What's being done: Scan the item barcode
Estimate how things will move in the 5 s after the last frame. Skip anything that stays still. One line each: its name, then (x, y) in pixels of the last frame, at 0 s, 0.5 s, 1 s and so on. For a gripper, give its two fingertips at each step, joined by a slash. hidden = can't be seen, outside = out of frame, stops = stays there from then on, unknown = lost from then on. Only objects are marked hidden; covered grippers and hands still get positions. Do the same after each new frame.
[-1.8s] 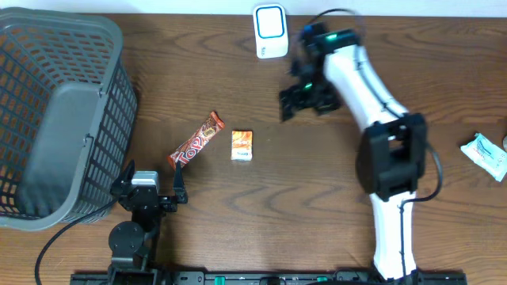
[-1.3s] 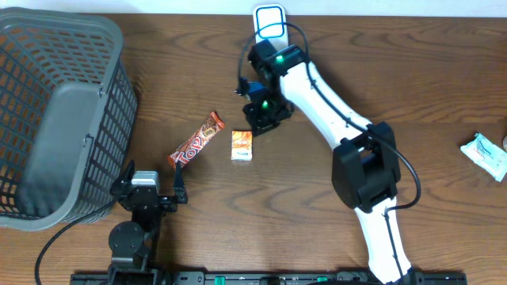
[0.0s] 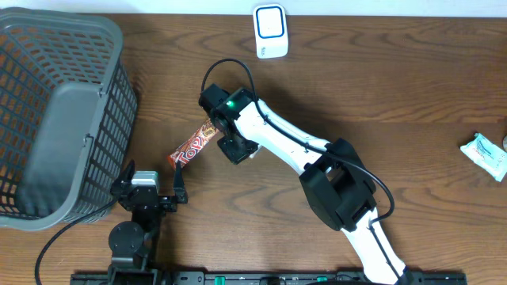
small orange packet: (247, 145) (249, 140) (250, 139) (250, 139) (250, 139) (261, 147) (276, 154) (281, 152) stops
robot's right gripper: (244, 153)/(244, 153) (248, 142)/(249, 142) (224, 114)/(224, 114) (237, 108)/(237, 108) (236, 121)/(236, 121) (246, 141)/(246, 141) (267, 165)/(267, 165) (290, 157)/(293, 155) (265, 138)/(303, 131) (260, 134)/(297, 133) (263, 150)/(298, 149)

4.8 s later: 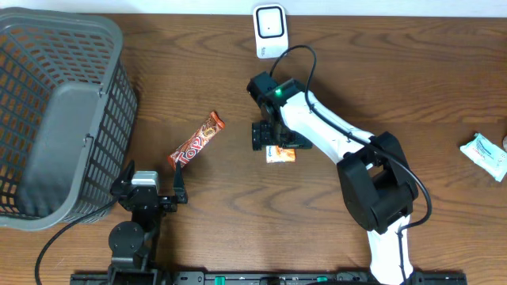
small orange packet: (280, 151) (283, 155) (286, 158) (291, 163) (287, 162) (282, 119) (277, 85) hidden hidden hidden hidden
robot's right gripper: (263, 146)/(299, 146) (267, 148)/(291, 147) (280, 155)/(299, 154) (278, 162)/(298, 160) (275, 169)/(295, 167) (266, 152)/(284, 150) (264, 54)/(283, 52) (261, 3)/outside (259, 9)/(277, 5) (270, 16)/(284, 13) (361, 34)/(381, 31)

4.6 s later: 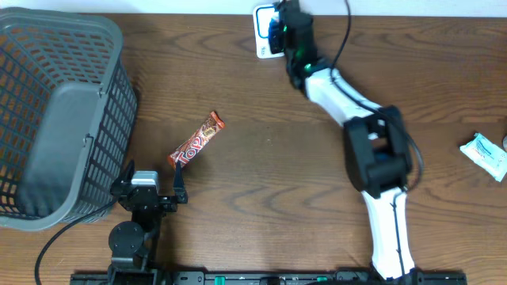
red candy bar: (196, 140) (196, 140) (196, 140) (196, 140) (196, 140) (196, 140) (198, 144) (205, 162) (206, 165) (205, 165) (202, 168)
robot's right gripper: (276, 18)/(290, 15) (397, 55)/(421, 53) (469, 98)/(499, 109) (419, 58)/(444, 80) (249, 91)/(276, 92) (174, 112)/(204, 109) (179, 125)/(195, 124) (231, 155)/(231, 155) (236, 153)/(259, 143) (213, 185)/(230, 165) (204, 188)/(217, 165)

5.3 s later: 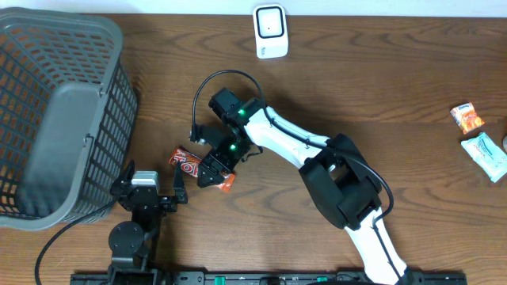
red candy bar: (202, 169) (202, 169) (223, 164) (272, 131) (288, 120) (264, 145) (259, 153) (260, 151) (269, 149) (262, 165) (267, 143)
robot's right gripper: (202, 186)/(217, 167) (204, 184)/(221, 172) (222, 178)/(222, 178) (302, 130)/(302, 130) (309, 130)/(309, 130) (273, 155)/(273, 155) (262, 162)/(278, 146) (251, 165)/(264, 152) (269, 157)/(270, 156) (264, 169)/(264, 169) (269, 149)/(269, 149)

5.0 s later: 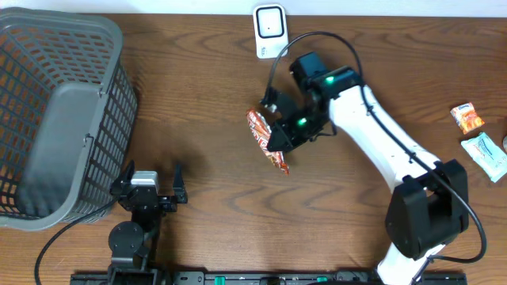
red candy bar: (268, 142) (286, 123) (322, 96) (343, 90) hidden hidden (261, 30) (256, 26) (259, 23) (256, 27) (309, 62)
robot's right gripper: (270, 148)/(270, 148) (286, 107)/(286, 107) (322, 93)/(322, 93) (350, 97)/(350, 97) (332, 99)/(332, 99) (256, 90)/(256, 90) (255, 26)/(255, 26) (250, 22)/(250, 22) (257, 28)/(257, 28) (253, 34)/(253, 34) (294, 61)/(294, 61)

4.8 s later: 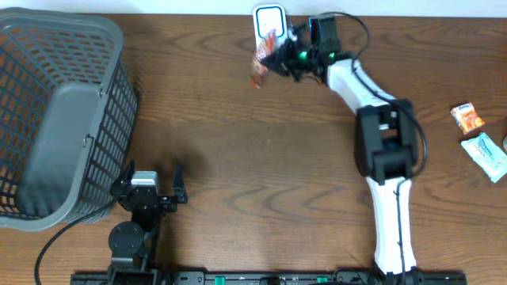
red candy bar: (265, 59) (375, 67) (440, 120) (443, 134) (446, 147) (448, 161) stops
robot's right gripper: (263, 60)/(263, 60) (391, 65)/(391, 65) (458, 127)/(458, 127) (439, 141)/(474, 160) (476, 70)/outside outside (503, 196)/outside (495, 183)/outside (441, 147)/(474, 162) (418, 150)/(447, 168) (410, 154)/(438, 174)

